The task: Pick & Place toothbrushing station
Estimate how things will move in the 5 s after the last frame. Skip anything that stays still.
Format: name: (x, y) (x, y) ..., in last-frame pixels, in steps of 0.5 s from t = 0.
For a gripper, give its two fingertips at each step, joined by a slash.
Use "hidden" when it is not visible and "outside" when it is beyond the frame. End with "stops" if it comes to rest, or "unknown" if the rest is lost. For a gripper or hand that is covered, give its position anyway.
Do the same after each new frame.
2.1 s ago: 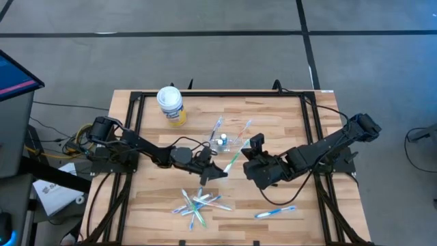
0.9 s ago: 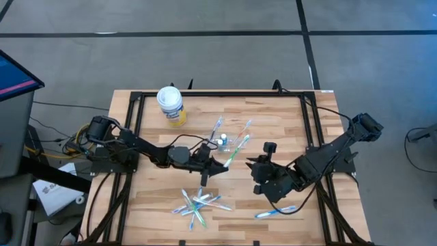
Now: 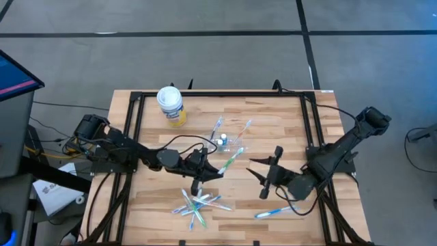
green and white toothbrush: (231, 161) (231, 162) (231, 162) (231, 161) (231, 162) (230, 163) (229, 162) (228, 150) (230, 138) (233, 131) (233, 129)
robot's left gripper: (223, 175)/(223, 176) (223, 174)/(223, 175) (223, 174)/(223, 175) (223, 173)/(223, 174) (223, 173)/(223, 173) (224, 169)/(223, 173) (223, 168)/(223, 173) (220, 166)/(220, 171) stops
robot's right gripper: (247, 168)/(250, 160) (243, 167)/(243, 159) (240, 164)/(239, 155) (233, 160)/(233, 152) (234, 157)/(233, 155) (233, 158)/(233, 158) (231, 155)/(231, 155) (229, 145)/(229, 145) (231, 130)/(231, 130) (233, 121)/(234, 121) (232, 122)/(232, 122)

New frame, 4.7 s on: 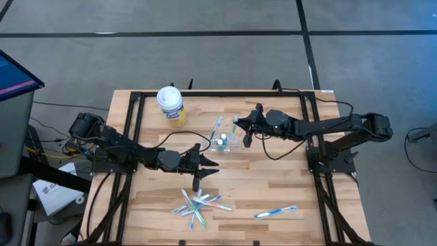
robot's left gripper: (219, 165)/(219, 170) (219, 165)/(219, 170) (219, 165)/(219, 170) (219, 165)/(219, 170) (219, 165)/(219, 170) (219, 166)/(219, 170) (218, 169)/(218, 174) (214, 185)/(213, 190) (206, 195)/(205, 199) (197, 198)/(196, 203) (195, 194)/(194, 199)
robot's right gripper: (234, 121)/(234, 121) (230, 123)/(231, 123) (229, 126)/(230, 125) (230, 127)/(231, 125) (231, 128)/(232, 124) (232, 128)/(236, 120) (236, 136)/(239, 127) (238, 158)/(238, 148) (240, 169)/(239, 160) stops

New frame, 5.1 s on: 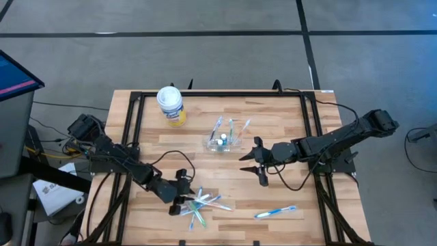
orange and white toothbrush: (212, 204) (212, 208) (213, 210) (213, 213) (213, 215) (213, 215) (215, 209) (220, 199) (225, 193) stops
robot's left gripper: (194, 194)/(194, 199) (192, 193)/(192, 199) (192, 192)/(192, 201) (194, 194)/(194, 202) (195, 197)/(195, 204) (196, 200)/(196, 201) (199, 196)/(199, 196) (204, 181)/(204, 181) (214, 173)/(214, 173) stops
robot's right gripper: (240, 169)/(239, 161) (240, 169)/(239, 161) (240, 169)/(239, 161) (240, 169)/(239, 161) (240, 168)/(239, 161) (240, 168)/(240, 162) (240, 168)/(240, 162) (240, 168)/(240, 162) (240, 171)/(239, 165) (231, 175)/(230, 170) (221, 182)/(220, 177)

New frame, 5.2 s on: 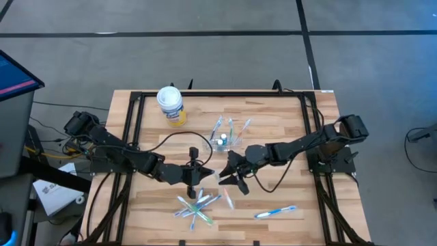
orange and white toothbrush: (225, 191) (224, 186) (224, 186) (225, 184) (226, 168) (228, 150) (228, 138) (229, 132) (233, 131) (236, 129) (236, 131)
robot's left gripper: (214, 171)/(214, 171) (214, 171)/(214, 171) (214, 171)/(214, 172) (213, 164)/(213, 168) (211, 159)/(212, 166) stops
robot's right gripper: (219, 184)/(218, 178) (220, 181)/(219, 180) (220, 180)/(220, 180) (221, 180)/(221, 180) (226, 169)/(226, 169) (229, 149)/(229, 149) (230, 135)/(230, 135) (230, 126)/(230, 126) (233, 124)/(233, 124) (238, 126)/(238, 126) (237, 128)/(237, 128)

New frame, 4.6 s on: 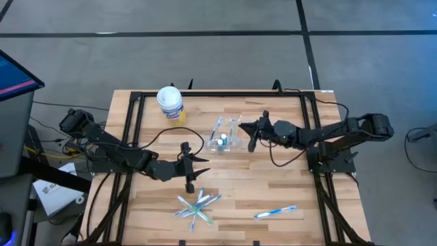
robot's left gripper: (209, 161)/(210, 168) (209, 161)/(210, 168) (209, 161)/(210, 168) (209, 161)/(210, 168) (209, 161)/(210, 168) (209, 161)/(210, 168) (209, 164)/(210, 170) (203, 181)/(202, 188) (189, 191)/(188, 197) (182, 190)/(182, 195) (179, 194)/(179, 199)
robot's right gripper: (239, 125)/(239, 125) (236, 128)/(236, 128) (235, 131)/(235, 130) (235, 132)/(236, 130) (234, 133)/(237, 129) (239, 130)/(242, 124) (244, 131)/(247, 125) (245, 147)/(246, 140) (245, 153)/(245, 146) (241, 155)/(242, 148) (237, 156)/(238, 149)

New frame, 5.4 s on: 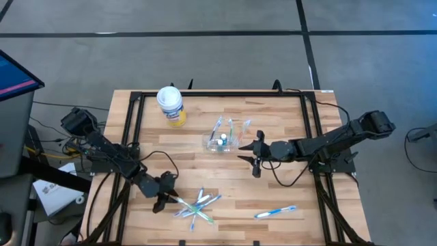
green and white toothbrush: (195, 210) (195, 210) (195, 210) (196, 210) (198, 210) (207, 207) (213, 192) (223, 176) (231, 171) stops
robot's left gripper: (177, 197)/(177, 202) (177, 197)/(176, 202) (176, 197)/(176, 201) (176, 199)/(176, 199) (181, 197)/(181, 197) (195, 189)/(195, 189) (208, 179)/(208, 179) (216, 165)/(216, 165) (227, 159)/(227, 159) stops
robot's right gripper: (238, 156)/(239, 149) (238, 156)/(239, 149) (238, 156)/(239, 150) (238, 156)/(239, 150) (238, 156)/(239, 150) (237, 159)/(238, 153) (236, 166)/(236, 160) (236, 166)/(235, 160) (236, 166)/(235, 160) (236, 167)/(235, 161) (233, 172)/(232, 166)

